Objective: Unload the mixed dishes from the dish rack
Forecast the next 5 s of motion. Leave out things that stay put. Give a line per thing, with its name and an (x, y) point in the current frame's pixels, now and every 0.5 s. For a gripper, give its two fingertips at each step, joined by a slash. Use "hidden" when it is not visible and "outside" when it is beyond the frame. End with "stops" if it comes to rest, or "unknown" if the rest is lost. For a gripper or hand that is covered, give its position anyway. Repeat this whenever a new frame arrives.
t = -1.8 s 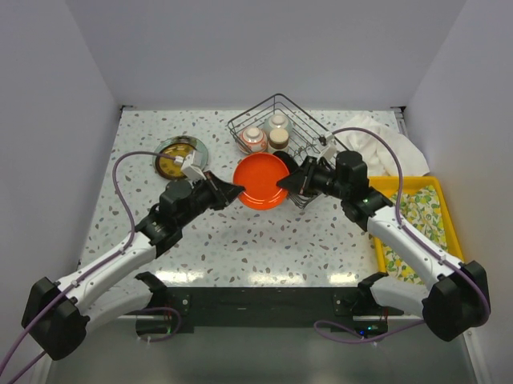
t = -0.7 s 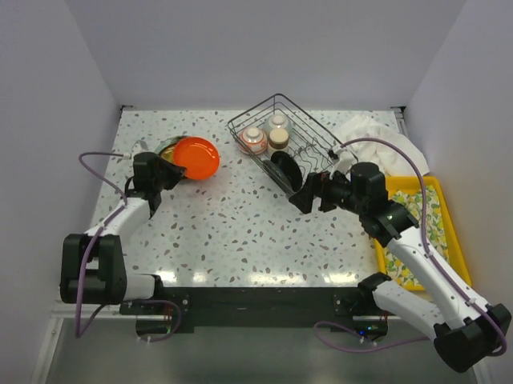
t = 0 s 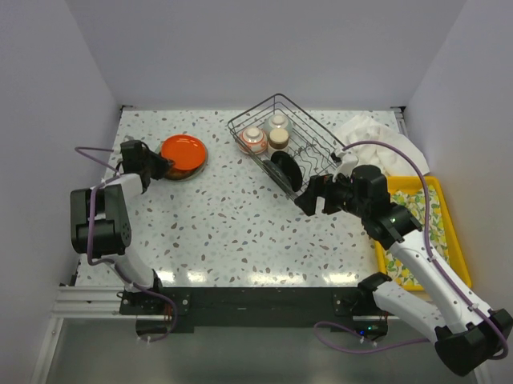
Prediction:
black plate: (287, 170) (287, 170) (287, 170) (287, 170) (287, 170) (287, 170) (287, 170) (287, 170) (288, 167) (293, 159) (297, 160)
robot's left gripper: (171, 163)/(172, 162) (166, 165)/(169, 160) (163, 166)/(167, 161) (158, 167)/(165, 159) (153, 176)/(167, 161) (167, 175)/(188, 166) (164, 197)/(187, 191) (160, 209)/(185, 202) (162, 209)/(186, 203) (169, 206)/(192, 200) (186, 195)/(208, 192)
robot's right gripper: (296, 200)/(319, 194) (297, 200)/(320, 193) (296, 200)/(320, 193) (296, 200)/(320, 193) (296, 200)/(320, 193) (298, 190)/(323, 184) (292, 171)/(315, 164) (292, 165)/(301, 162) (292, 167)/(294, 166) (304, 154)/(306, 153) (312, 155)/(314, 154)

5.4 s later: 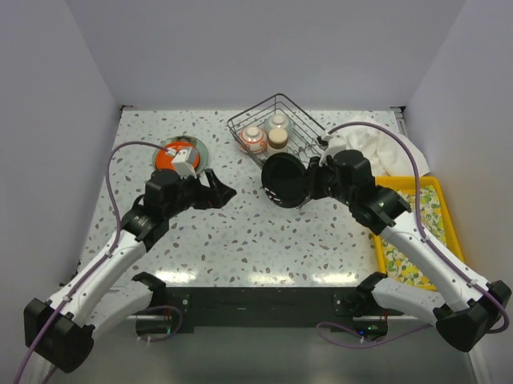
black plate: (285, 180) (277, 193) (274, 196) (268, 192) (239, 177) (210, 162) (185, 150) (184, 152) (178, 153) stops
robot's left gripper: (215, 190)/(235, 191) (246, 195)/(262, 196) (252, 197)/(260, 196) (253, 195)/(254, 194) (236, 187)/(237, 186) (191, 161)/(192, 160) (170, 159)/(171, 158) (169, 159)/(170, 158) (163, 161)/(164, 159) (159, 165)/(163, 161) (152, 171)/(163, 159)
robot's right gripper: (298, 181)/(300, 180) (289, 196)/(290, 196) (287, 197)/(288, 198) (285, 195)/(287, 195) (279, 196)/(296, 198) (288, 199)/(311, 196) (293, 202)/(317, 198) stops

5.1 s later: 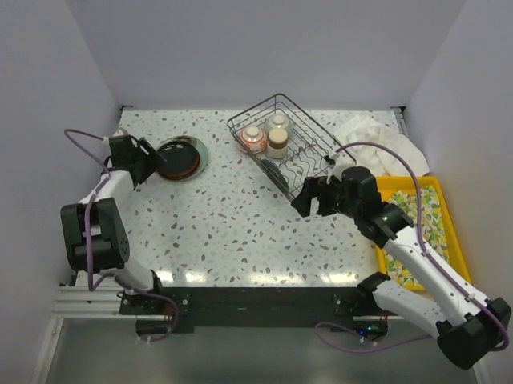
dark teal plate: (275, 174) (275, 174) (275, 174) (275, 174) (275, 174) hidden hidden (277, 160) (282, 161) (270, 182) (258, 197)
robot's left gripper: (150, 172)/(164, 159) (162, 175)/(184, 165) (176, 193)/(200, 190) (175, 207)/(198, 204) (175, 204)/(198, 202) (175, 205)/(198, 202) (175, 204)/(198, 202) (179, 204)/(202, 202) (192, 196)/(212, 195) (218, 190)/(235, 193) (224, 190)/(240, 191)
robot's right gripper: (292, 202)/(317, 197) (291, 197)/(316, 190) (281, 183)/(306, 175) (272, 176)/(290, 167) (275, 172)/(279, 169) (275, 168)/(279, 166) (277, 160)/(280, 157) (283, 151)/(286, 148) (290, 147)/(293, 145) (282, 170)/(285, 169) (272, 188)/(275, 187)

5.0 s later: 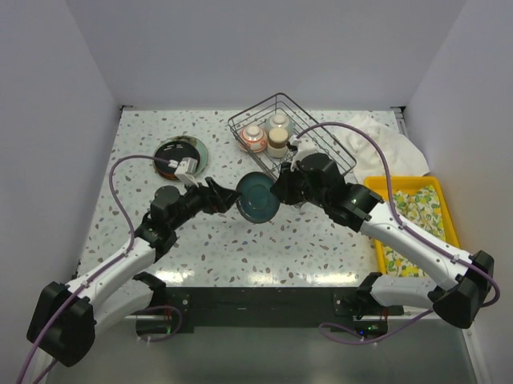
dark teal plate: (258, 198) (258, 198) (258, 199) (259, 199) (254, 194) (210, 154) (184, 150) (177, 154) (175, 156) stops
robot's left gripper: (224, 190)/(240, 192) (232, 203)/(241, 202) (241, 208)/(244, 207) (242, 206)/(243, 205) (236, 201)/(237, 201) (196, 166)/(197, 164) (172, 161)/(173, 158) (166, 164)/(167, 162) (163, 166)/(167, 159) (156, 168)/(169, 154) (156, 168)/(175, 156)
robot's right gripper: (272, 188)/(275, 187) (272, 193)/(275, 193) (274, 194)/(277, 194) (276, 194)/(280, 194) (272, 193)/(295, 193) (287, 201)/(312, 197) (295, 206)/(322, 199) (294, 207)/(321, 199) (294, 206)/(321, 199) (293, 205)/(320, 197) (290, 197)/(317, 190)

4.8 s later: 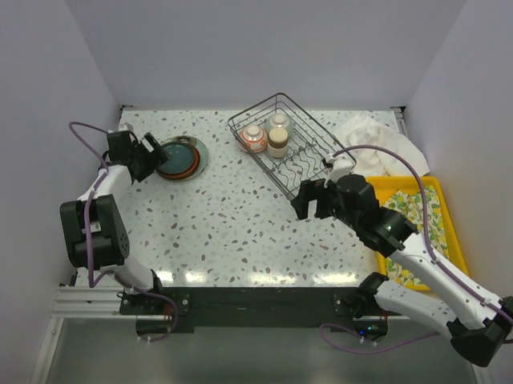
cream and brown cup: (277, 142) (277, 142) (277, 142) (277, 142) (277, 142) (277, 142) (277, 142) (279, 137) (278, 142) (270, 159) (259, 170)
robot's left gripper: (153, 170)/(170, 156) (178, 176)/(201, 171) (186, 187)/(211, 189) (175, 196)/(201, 195) (179, 196)/(204, 195) (180, 195)/(205, 194) (181, 195)/(206, 195) (188, 193)/(211, 192) (199, 183)/(219, 181) (218, 173)/(232, 171) (240, 175)/(249, 175)
robot's right gripper: (292, 201)/(319, 194) (282, 187)/(310, 182) (279, 155)/(308, 151) (269, 146)/(294, 139) (264, 145)/(288, 137) (267, 144)/(290, 137) (270, 140)/(288, 135) (272, 137)/(291, 132) (276, 132)/(296, 128) (268, 156)/(283, 157) (262, 162)/(271, 167)

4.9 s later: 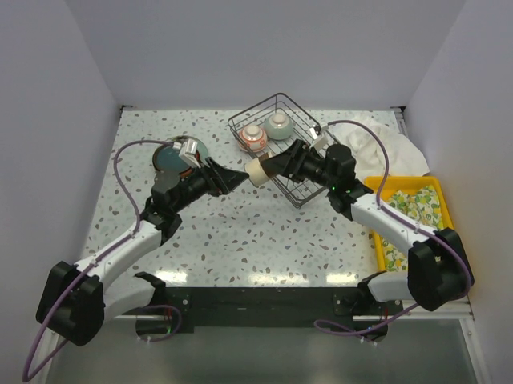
cream and brown cup: (260, 170) (258, 167) (256, 166) (242, 162) (203, 162) (165, 175) (145, 192) stops
robot's left gripper: (237, 174)/(247, 174) (249, 175)/(254, 174) (252, 170)/(252, 170) (241, 169)/(241, 169) (204, 164)/(204, 164) (164, 174)/(164, 174) (152, 189)/(153, 189) (148, 193)/(161, 191) (139, 179)/(167, 173) (150, 179)/(178, 178) (156, 184)/(183, 184)
robot's right gripper: (263, 163)/(272, 168) (261, 160)/(268, 166) (259, 160)/(266, 166) (258, 168)/(269, 175) (260, 173)/(276, 176) (258, 182)/(279, 178) (262, 185)/(284, 178) (263, 185)/(286, 178) (261, 175)/(285, 172) (256, 136)/(279, 142) (259, 132)/(278, 145)

